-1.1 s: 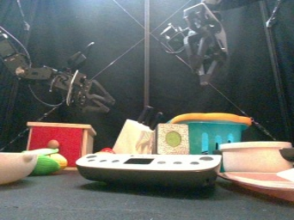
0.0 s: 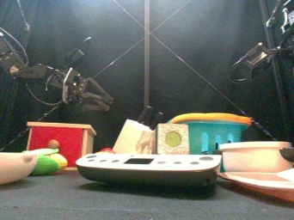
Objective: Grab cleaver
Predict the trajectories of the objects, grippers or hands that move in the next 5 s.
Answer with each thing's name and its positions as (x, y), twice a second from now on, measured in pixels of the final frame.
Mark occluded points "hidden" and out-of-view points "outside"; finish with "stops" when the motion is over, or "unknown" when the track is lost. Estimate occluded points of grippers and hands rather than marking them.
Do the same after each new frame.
white toy cleaver: (288, 175) (288, 175) (288, 175) (288, 175) (288, 175) (288, 174) (288, 170) (290, 164) hidden hidden hidden

